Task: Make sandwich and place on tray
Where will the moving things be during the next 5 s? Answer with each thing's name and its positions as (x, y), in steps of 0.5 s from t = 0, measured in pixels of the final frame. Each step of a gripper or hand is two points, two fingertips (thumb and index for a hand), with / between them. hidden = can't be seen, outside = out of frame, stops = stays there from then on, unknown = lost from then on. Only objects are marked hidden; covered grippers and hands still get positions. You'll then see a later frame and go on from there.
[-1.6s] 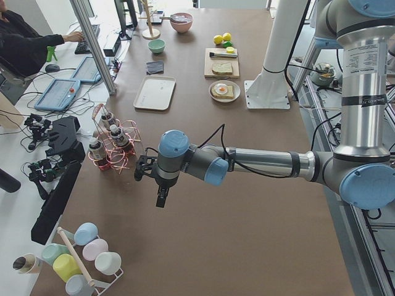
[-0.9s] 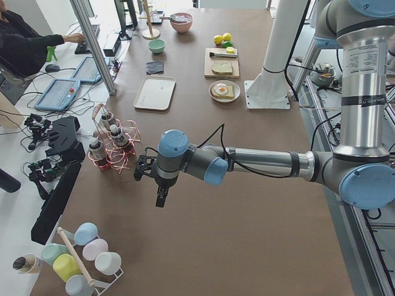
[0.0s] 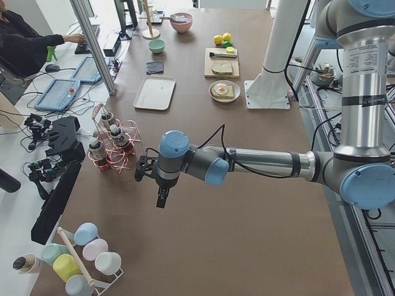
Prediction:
human hand on the right: (81, 42)/(86, 39) (75, 34)/(79, 31) (70, 27)/(73, 23) outside outside outside outside outside outside outside outside
robot's left gripper: (161, 205)/(166, 184) (160, 204)/(165, 183) (159, 203)/(165, 182) (159, 201)/(164, 181) (159, 184)/(163, 165) (165, 163)/(167, 145) (175, 151)/(174, 133) stops
robot's right gripper: (194, 7)/(193, 2) (194, 8)/(193, 3) (193, 8)/(192, 3) (192, 11)/(190, 5) (186, 23)/(185, 18) (191, 35)/(191, 31) (206, 51)/(205, 47) (214, 60)/(213, 56) (218, 62)/(216, 58) (220, 64)/(218, 60) (221, 66)/(219, 62)

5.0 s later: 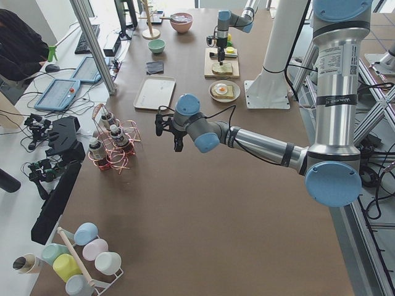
plain bread slice: (222, 68) (221, 66) (220, 65) (220, 68) (221, 78) (222, 83) (223, 86) stops
robot's left gripper: (176, 149)/(175, 132) (176, 150)/(176, 132) (176, 150)/(176, 132) (176, 151)/(175, 133) (176, 152)/(175, 135) (175, 153)/(174, 136) (175, 154)/(174, 136) (175, 153)/(174, 136) (177, 142)/(176, 125) (188, 122)/(186, 107) (207, 113)/(205, 100)
robot's right gripper: (221, 66)/(219, 62) (220, 65)/(220, 65) (219, 63)/(219, 62) (216, 61)/(216, 61) (217, 74)/(217, 74) (222, 80)/(222, 80) (223, 83)/(223, 83) (221, 82)/(220, 80) (209, 67)/(209, 66) (196, 47)/(198, 48) (193, 39)/(195, 39)

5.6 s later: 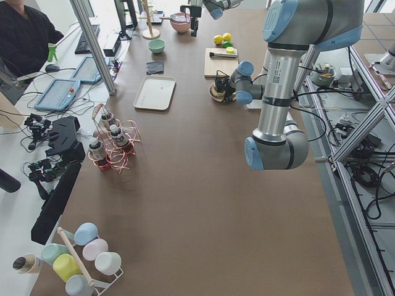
plain bread slice: (225, 88) (225, 88) (225, 88) (224, 87) (219, 86) (203, 84) (187, 81) (173, 82) (161, 84) (151, 86) (151, 88)
round white plate: (224, 91) (224, 91) (224, 91) (224, 91) (220, 90) (204, 88) (188, 85) (175, 86) (162, 88) (152, 90) (152, 92)
bread slice with fried egg: (223, 91) (223, 91) (223, 91) (222, 91) (218, 90) (203, 87) (187, 85) (173, 86) (161, 88) (151, 90) (151, 92)
robot's left gripper: (222, 102)/(221, 93) (226, 103)/(224, 95) (226, 105)/(225, 98) (226, 105)/(225, 100) (225, 101)/(225, 100) (221, 95)/(221, 94) (197, 96)/(197, 95) (175, 94)/(175, 93) (164, 96)/(164, 96) (160, 100)/(160, 100) (160, 102)/(158, 100)

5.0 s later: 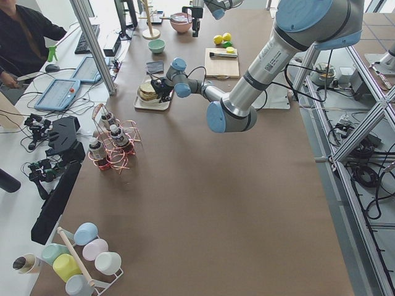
human hand on the left: (17, 80)/(19, 86) (29, 71)/(32, 76) (43, 62)/(45, 65) (64, 46)/(67, 48) (79, 34)/(84, 35) stops
robot's left gripper: (160, 102)/(158, 100) (162, 104)/(156, 94) (172, 108)/(166, 96) (175, 120)/(173, 107) (164, 144)/(166, 129) (158, 177)/(164, 157) (170, 205)/(175, 182) (184, 214)/(187, 191) stops
robot's right gripper: (194, 38)/(196, 38) (194, 38)/(197, 38) (193, 36)/(195, 36) (191, 33)/(192, 30) (189, 23)/(188, 17) (193, 11)/(191, 5) (199, 5)/outside stops

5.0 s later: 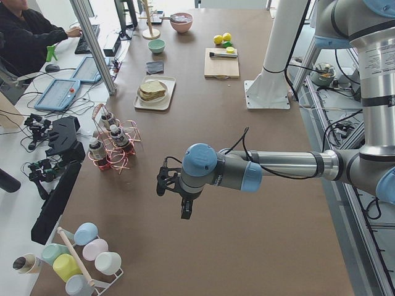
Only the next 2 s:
robot's left gripper: (184, 213)/(187, 190) (185, 213)/(187, 189) (188, 210)/(190, 186) (189, 208)/(190, 184) (188, 206)/(190, 182)

